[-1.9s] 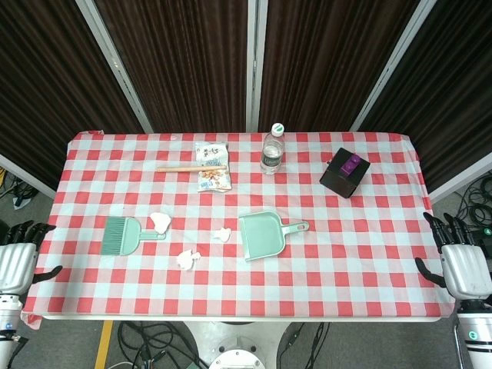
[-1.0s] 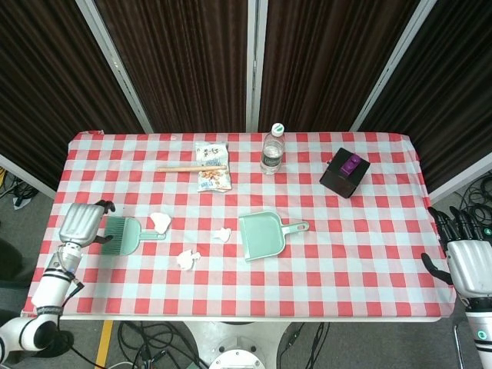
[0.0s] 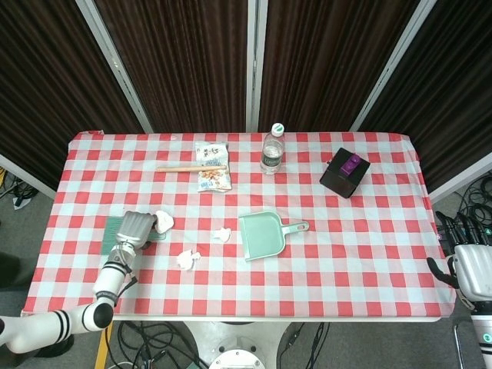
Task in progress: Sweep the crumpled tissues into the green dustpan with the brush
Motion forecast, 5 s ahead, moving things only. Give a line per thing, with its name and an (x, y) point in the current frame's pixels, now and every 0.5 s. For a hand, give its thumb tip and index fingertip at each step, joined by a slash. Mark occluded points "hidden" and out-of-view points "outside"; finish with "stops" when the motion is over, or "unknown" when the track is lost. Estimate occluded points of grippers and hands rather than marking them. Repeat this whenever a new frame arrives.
green hand brush: (129, 235) (129, 235) (129, 235) (122, 232) (122, 239) (122, 243) (122, 244) (123, 244) (132, 233) (155, 228) (184, 228)
green dustpan: (268, 235) (268, 235) (268, 235) (268, 235) (268, 235) (268, 235) (268, 235) (266, 236) (264, 230) (257, 235) (248, 234)
left robot hand: (149, 244)/(156, 222) (151, 242)/(157, 228) (151, 242)/(157, 228) (141, 234)/(142, 222) (141, 239)/(141, 227) (140, 241)/(141, 230) (141, 242)/(141, 231) (141, 244)/(141, 232) (148, 229)/(148, 218) (168, 222)/(168, 211) (197, 223)/(198, 211)
right robot hand: (428, 258)/(437, 212) (430, 259)/(439, 213) (428, 260)/(437, 214) (388, 255)/(381, 221) (333, 244)/(322, 218) (304, 237)/(292, 216) (297, 235)/(287, 215) (293, 234)/(283, 214) (291, 228)/(280, 208) (278, 230)/(270, 212) (270, 228)/(261, 211)

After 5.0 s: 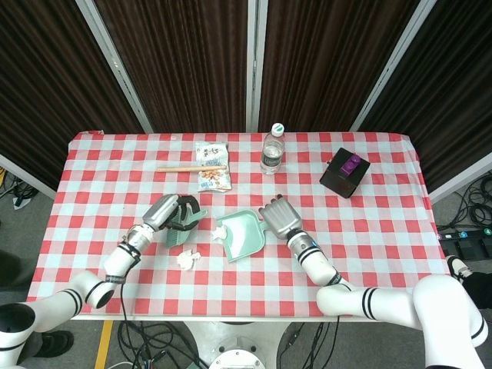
green hand brush: (184, 228) (190, 229) (185, 239) (184, 250) (197, 240) (211, 230) (206, 225) (211, 223) (224, 224) (225, 220) (220, 218)
green dustpan: (248, 234) (242, 232) (242, 230) (244, 229) (241, 231) (239, 229) (243, 226) (238, 224) (233, 225) stops
crumpled white tissue: hidden hidden hidden (196, 222) hidden hidden (217, 230) (217, 230) (232, 230) (231, 229) (225, 228)
crumpled white tissue: (220, 233) (215, 231) (216, 229) (218, 229) (218, 230) hidden (221, 226) (221, 225) (234, 220) hidden (228, 216)
crumpled white tissue: (188, 260) (188, 260) (188, 260) (191, 259) (201, 255) (213, 246) (216, 242) (217, 242) (231, 238) stops
left robot hand: (197, 223)/(198, 211) (202, 223)/(203, 212) (198, 234)/(197, 222) (197, 244)/(194, 232) (209, 232)/(205, 221) (222, 221)/(218, 210) (216, 215)/(213, 205) (220, 213)/(217, 203) (233, 214)/(230, 203) (234, 209)/(231, 199) (229, 208)/(225, 198)
right robot hand: (270, 228)/(261, 211) (264, 226)/(255, 208) (263, 221)/(254, 205) (264, 219)/(255, 203) (261, 221)/(252, 205) (260, 220)/(251, 203) (263, 218)/(254, 202) (258, 216)/(249, 200) (255, 218)/(247, 201) (257, 225)/(246, 205) (258, 226)/(242, 197)

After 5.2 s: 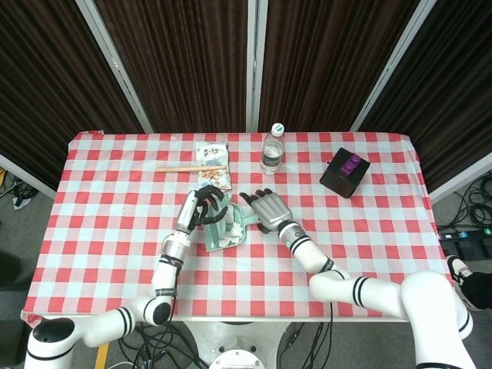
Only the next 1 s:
green hand brush: (218, 218) (182, 212) (156, 215)
left robot hand: (227, 208)/(223, 198) (194, 205)/(190, 194) (170, 218)/(173, 206)
right robot hand: (259, 226)/(241, 194) (291, 214)/(272, 178) (327, 219)/(312, 181)

